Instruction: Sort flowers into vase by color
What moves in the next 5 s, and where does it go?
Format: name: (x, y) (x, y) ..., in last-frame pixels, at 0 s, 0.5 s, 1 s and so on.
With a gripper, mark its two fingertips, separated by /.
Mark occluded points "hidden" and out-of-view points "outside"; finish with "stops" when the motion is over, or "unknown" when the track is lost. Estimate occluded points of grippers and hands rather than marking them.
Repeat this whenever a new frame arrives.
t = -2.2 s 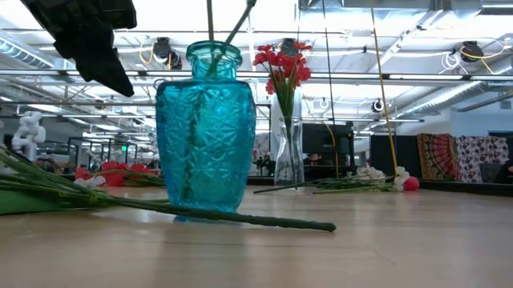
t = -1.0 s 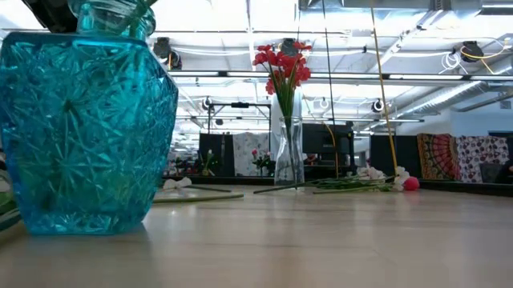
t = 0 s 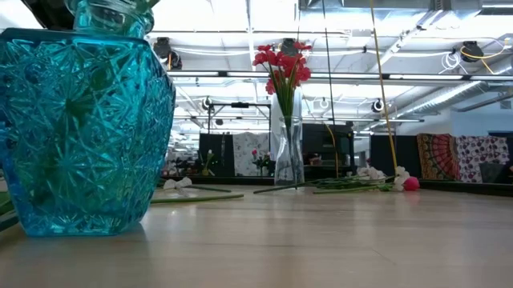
red flower bunch: (136, 178) (136, 178) (136, 178) (136, 178) (136, 178) (136, 178) (136, 178) (135, 178) (147, 170) (162, 160) (183, 136)
robot's left gripper: (135, 79)/(135, 73) (135, 79)/(135, 74) (131, 79)/(131, 73) (129, 79)/(129, 72) (142, 85)/(144, 80) (152, 101)/(160, 96) (148, 142)/(161, 137) (150, 170)/(164, 166) (142, 182)/(155, 180) (148, 181)/(149, 180) (180, 121)/(181, 121)
robot's right gripper: outside outside (371, 12)/(381, 17) (371, 109)/(382, 112) (383, 149)/(392, 152) (399, 154)/(408, 155) (398, 155)/(405, 155) (398, 155)/(405, 155) (398, 155)/(405, 155) (400, 155)/(407, 156) (416, 152)/(422, 152)

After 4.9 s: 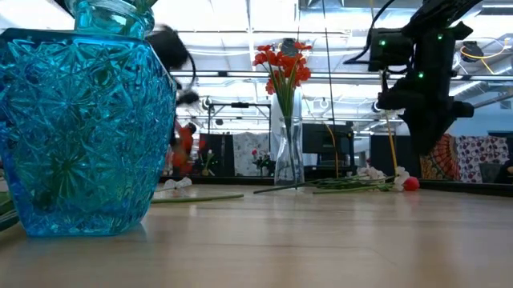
red flower bunch: (175, 152) (215, 71) (226, 16) (246, 4) (269, 16) (284, 40) (289, 66) (287, 81) (283, 87) (280, 89) (279, 90)
robot's left gripper: (173, 138)/(174, 138) (215, 61)/(216, 60) (226, 8)/(227, 7) outside (279, 9)/(280, 8) (284, 39)/(285, 39) (288, 59)/(289, 58) (286, 69)/(289, 65) (275, 71)/(280, 66) (246, 72)/(251, 65) (190, 83)/(196, 75)
robot's right gripper: (420, 155)/(425, 155) (378, 131)/(382, 134) (372, 124)/(376, 128) (374, 123)/(377, 127) (369, 120)/(372, 124) (369, 120)/(373, 124) (368, 120)/(372, 124) stops

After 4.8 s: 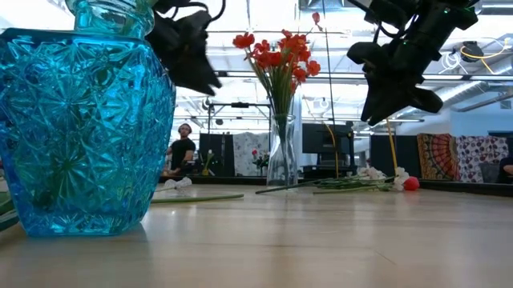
white flower bunch: (348, 182) (348, 182) (348, 182) (348, 182) (348, 182) (348, 182) (348, 182) (348, 182) (348, 182) (349, 182) (350, 171)
robot's left gripper: (215, 83)/(220, 76) (157, 80)/(164, 72) (129, 77)/(141, 69) (117, 86)/(133, 79) (110, 68)/(126, 64) (116, 94)/(126, 93) (99, 111)/(106, 108) (105, 108)/(110, 105) stops
robot's right gripper: (364, 121)/(369, 124) (385, 131)/(392, 134) (408, 152)/(410, 153) (408, 153)/(409, 153) (392, 149)/(392, 150) (375, 144)/(375, 145) (359, 164)/(359, 165) (346, 174)/(354, 178) (330, 164)/(345, 174) (326, 184)/(340, 194) (340, 185)/(341, 186)

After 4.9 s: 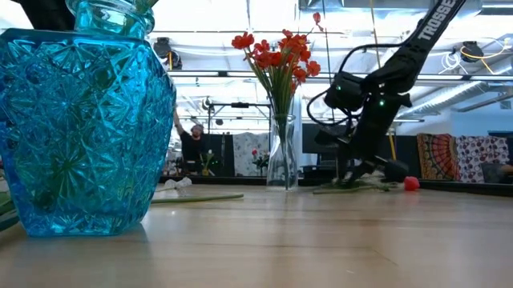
white flower bunch: (354, 181) (331, 131) (374, 137) (404, 147) (399, 171) (421, 188) (421, 188) (420, 188) (433, 146) hidden hidden
pink tulip: (375, 187) (410, 187) stops
robot's left gripper: (105, 108)/(110, 105) (105, 108)/(110, 105) (118, 102)/(123, 98) (122, 100)/(127, 95) (121, 100)/(127, 96) (122, 100)/(127, 96) (122, 100)/(128, 96) (122, 100)/(128, 96) (119, 106)/(125, 101) (118, 110)/(123, 106) (117, 109)/(119, 105)
robot's right gripper: (339, 187)/(343, 189) (329, 133)/(330, 133) (400, 103)/(400, 103) (442, 146)/(442, 146) (437, 149)/(442, 155) outside outside/(505, 207) (511, 217)/(511, 217) outside outside outside

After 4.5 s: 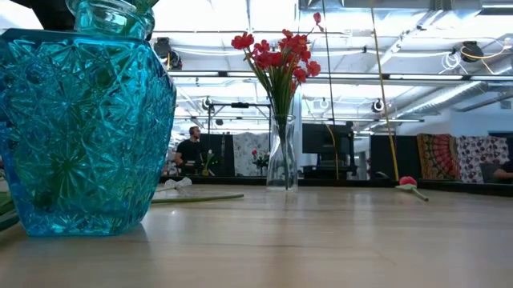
white flower bunch: hidden hidden hidden (136, 8) (124, 28) (113, 50) (104, 67) (101, 76) (98, 84) stops
robot's left gripper: (118, 110)/(123, 106) (117, 109)/(119, 105) (116, 109)/(117, 105) (114, 108)/(115, 105) (112, 107)/(113, 103) (112, 107)/(113, 103) (112, 107)/(113, 103) (112, 107)/(113, 103) (83, 119)/(86, 117) (40, 118)/(48, 115) outside/(11, 94)
robot's right gripper: outside outside outside outside outside outside outside outside (396, 36)/(396, 36) (450, 103)/(450, 103) (458, 149)/(458, 149)

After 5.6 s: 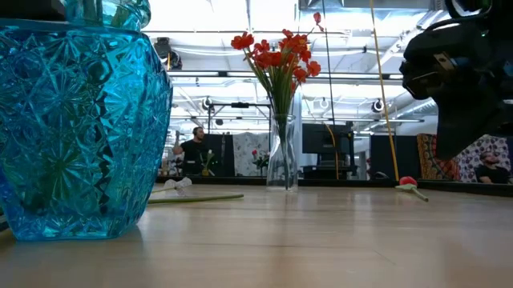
white flower bunch: (64, 196) (79, 195) (95, 186) (81, 178) (76, 175) (79, 176) (85, 177) (93, 178) (98, 178) (103, 151) (146, 36)
robot's left gripper: outside/(21, 129) (49, 155)/(70, 147) (77, 179)/(93, 176) (43, 144)/(44, 144) (61, 128)/(61, 128) (76, 125)/(83, 124) (55, 146)/(65, 146) (35, 171)/(46, 173) (45, 182)/(52, 184) (80, 148)/(81, 148) (158, 17)/(158, 17)
robot's right gripper: (440, 158)/(440, 158) (436, 159)/(436, 159) (434, 159)/(434, 159) (431, 156)/(431, 156) (420, 153)/(420, 153) (408, 147)/(408, 147) stops

